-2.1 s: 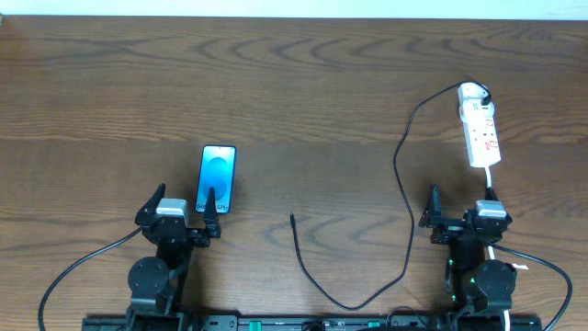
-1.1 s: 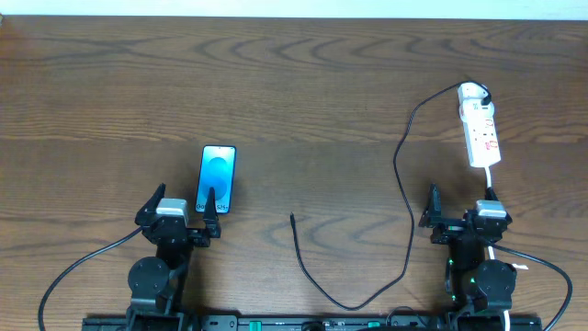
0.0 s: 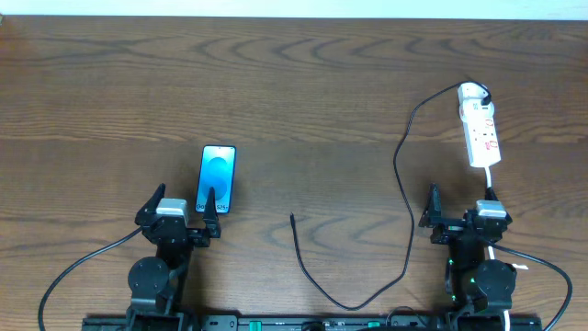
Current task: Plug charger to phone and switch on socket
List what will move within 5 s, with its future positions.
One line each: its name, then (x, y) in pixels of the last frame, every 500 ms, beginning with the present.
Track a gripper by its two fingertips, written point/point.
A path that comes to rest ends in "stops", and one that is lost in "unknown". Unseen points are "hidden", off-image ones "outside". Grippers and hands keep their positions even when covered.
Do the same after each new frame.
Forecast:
robot's left gripper: (166, 186)/(211, 190) (166, 186)/(211, 190) (166, 186)/(211, 190) (166, 186)/(211, 190) (165, 188)/(211, 192) (156, 168)/(205, 173) (157, 134)/(207, 140) (162, 103)/(211, 111) (171, 105)/(217, 113) (184, 116)/(210, 120) (173, 119)/(221, 127)

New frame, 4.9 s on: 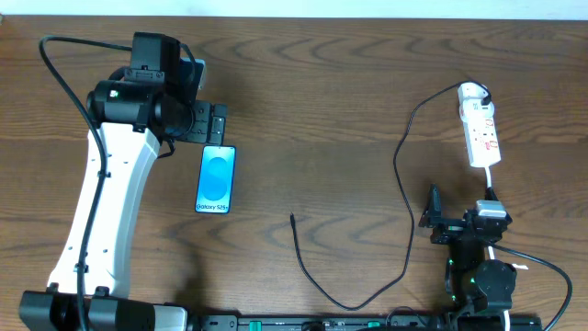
robot's left gripper: (173, 118)/(221, 126) (174, 124)/(222, 132) (181, 135)/(226, 142) (189, 149)/(231, 155) (190, 150)/(231, 156) (192, 162)/(232, 168) (194, 167)/(234, 171) stops

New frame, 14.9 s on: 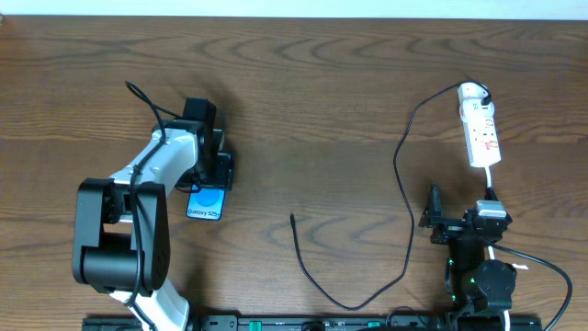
blue-screen smartphone: (209, 186) (205, 179) (233, 177) (268, 165) (279, 140) (289, 115) (282, 110) stops
robot's left gripper: (195, 181)/(225, 184) (191, 174)/(222, 178) (222, 174)/(251, 174) (261, 166)/(281, 155) (280, 144)/(291, 124) (286, 125)/(291, 96) (281, 122)/(281, 88) (280, 123)/(279, 86) stops

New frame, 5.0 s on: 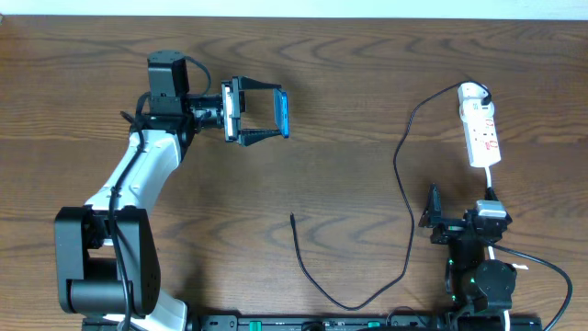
blue-screen smartphone: (281, 111) (281, 111) (281, 111) (281, 111) (281, 111) (280, 110) (279, 106) (279, 105) (278, 103) (276, 100) (275, 98)
robot's left gripper: (281, 127)/(279, 88) (281, 127)/(279, 88) (281, 127)/(279, 88) (281, 127)/(279, 88) (281, 126)/(279, 88) (279, 122)/(279, 88) (276, 114)/(279, 88) (275, 112)/(279, 88) (274, 110)/(278, 86) (272, 108)/(277, 84) (269, 105)/(274, 79)
robot's right gripper: (434, 184)/(486, 187) (434, 184)/(486, 187) (434, 184)/(486, 187) (434, 184)/(486, 187) (434, 184)/(486, 187) (434, 184)/(486, 187) (433, 185)/(486, 187) (433, 185)/(486, 187) (430, 181)/(484, 180) (427, 180)/(483, 171) (392, 138)/(438, 117)

